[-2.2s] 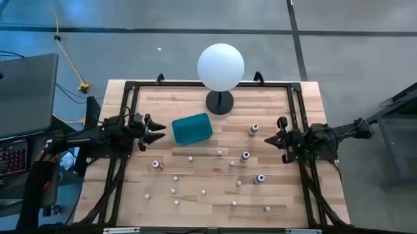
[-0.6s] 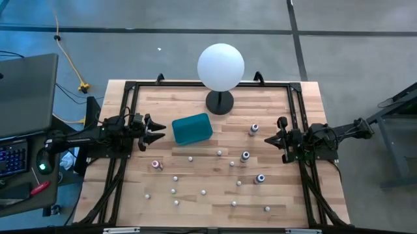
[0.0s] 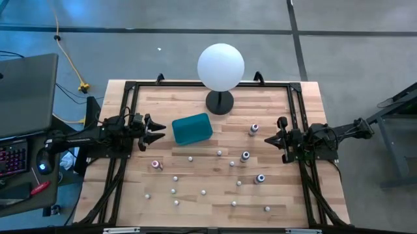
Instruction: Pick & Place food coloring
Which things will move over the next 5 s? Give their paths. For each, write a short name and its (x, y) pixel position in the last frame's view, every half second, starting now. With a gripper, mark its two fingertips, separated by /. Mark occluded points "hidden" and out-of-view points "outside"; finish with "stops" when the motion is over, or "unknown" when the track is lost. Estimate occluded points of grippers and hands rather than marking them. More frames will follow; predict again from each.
robot's left gripper: (166, 128)/(165, 135) (166, 128)/(165, 135) (166, 127)/(165, 133) (166, 126)/(165, 132) (165, 127)/(163, 134) (162, 121)/(160, 129) (161, 116)/(161, 125) (162, 113)/(163, 121) (164, 118)/(165, 125) stops
robot's right gripper: (264, 141)/(264, 141) (264, 141)/(264, 141) (264, 141)/(264, 141) (265, 140)/(265, 140) (265, 132)/(265, 132) (268, 127)/(268, 127) (260, 128)/(260, 128) (258, 130)/(258, 130) (258, 129)/(258, 129) (257, 131)/(258, 129) (258, 131)/(260, 124)

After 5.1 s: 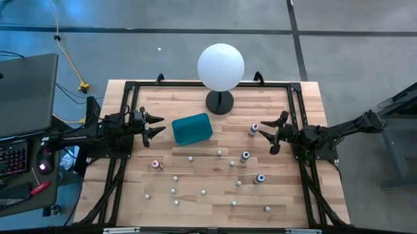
purple food coloring bottle: (253, 130) (253, 130) (253, 130) (253, 130) (253, 130) (251, 128) (239, 122) (214, 120) (204, 120) stops
robot's right gripper: (258, 130)/(260, 123) (254, 128)/(256, 121) (249, 127)/(252, 120) (249, 125)/(252, 119) (249, 125)/(251, 121) (249, 122)/(249, 121) (244, 111)/(245, 110) (206, 114)/(206, 113) (198, 112)/(199, 111) (202, 111)/(203, 109) (196, 109)/(198, 107)

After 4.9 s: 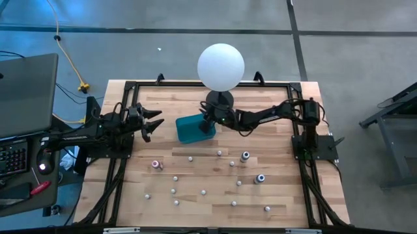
pink food coloring bottle: (157, 166) (157, 166) (157, 166) (157, 166) (157, 166) (160, 160) (164, 151) (171, 141) (183, 131) (195, 121) (197, 120)
robot's left gripper: (162, 112)/(164, 119) (164, 119)/(165, 127) (161, 146)/(155, 154) (161, 156)/(155, 164) (164, 162)/(160, 169) (162, 162)/(159, 168) (166, 157)/(165, 162) (175, 135)/(176, 141) (195, 118)/(196, 123) (199, 115)/(201, 119) (200, 114)/(202, 118)
robot's right gripper: (199, 109)/(200, 107) (201, 114)/(202, 111) (229, 135)/(229, 135) (237, 139)/(237, 139) (236, 137)/(237, 137) (236, 140)/(236, 139) (236, 138)/(236, 138) stops

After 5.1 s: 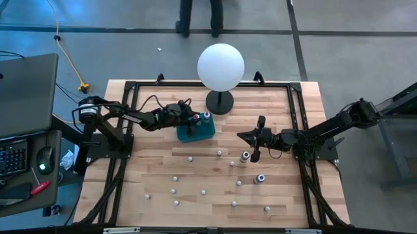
black food coloring bottle: (244, 157) (244, 157) (244, 157) (244, 157) (244, 156) (237, 151) (218, 135) (206, 128) (202, 128) (198, 128) (195, 129)
robot's left gripper: (200, 114)/(202, 118) (204, 110)/(207, 118) (197, 105)/(199, 113) (194, 107)/(196, 115) (194, 107)/(196, 115) (195, 109)/(196, 118) (194, 106)/(196, 115) (194, 107)/(196, 115) (194, 108)/(195, 116) (186, 119)/(187, 127) (185, 120)/(185, 127)
robot's right gripper: (237, 134)/(237, 134) (237, 131)/(237, 130) (235, 142)/(235, 138) (235, 157)/(235, 150) (234, 158)/(234, 152) (229, 146)/(230, 143) (205, 126)/(206, 122) (196, 120)/(197, 117) (196, 120)/(198, 117) (198, 133)/(198, 129) (201, 135)/(202, 128)

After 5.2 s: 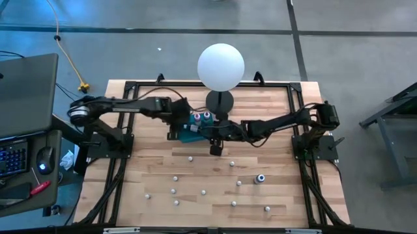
black food coloring bottle: (194, 129) (195, 129) (195, 129) (195, 130) (195, 129) (196, 132) (198, 141) (200, 143) (199, 142) hidden hidden
robot's left gripper: (182, 123)/(182, 129) (186, 124)/(185, 129) (187, 122)/(185, 132) (186, 127)/(185, 135) (187, 127)/(186, 131) (185, 129)/(184, 133) (192, 140)/(191, 146) (195, 140)/(194, 146) (195, 133)/(194, 138) (179, 116)/(177, 121) (176, 110)/(172, 114)
robot's right gripper: (203, 136)/(204, 130) (205, 138)/(205, 132) (205, 138)/(205, 132) (205, 138)/(205, 132) (205, 138)/(205, 132) (204, 138)/(205, 132) (201, 147)/(202, 140) (204, 147)/(205, 140) (206, 144)/(207, 137) (212, 142)/(214, 134) (213, 145)/(214, 138)

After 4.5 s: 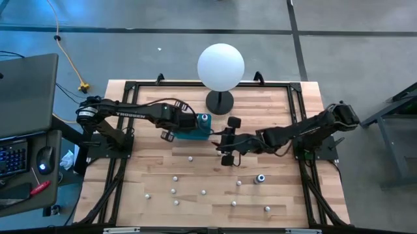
robot's left gripper: (179, 116)/(177, 121) (176, 110)/(172, 114) (176, 108)/(172, 111) (179, 104)/(172, 107) (179, 102)/(172, 105) (172, 116)/(171, 125) (176, 119)/(178, 127) (178, 123)/(179, 131) stops
robot's right gripper: (212, 142)/(214, 134) (213, 145)/(214, 138) (214, 149)/(214, 141) (215, 149)/(215, 142) (215, 149)/(215, 142) (217, 153)/(217, 145) (246, 182)/(244, 174) (262, 185)/(262, 178) (263, 183)/(262, 175) (261, 176)/(261, 169) (263, 179)/(263, 172)

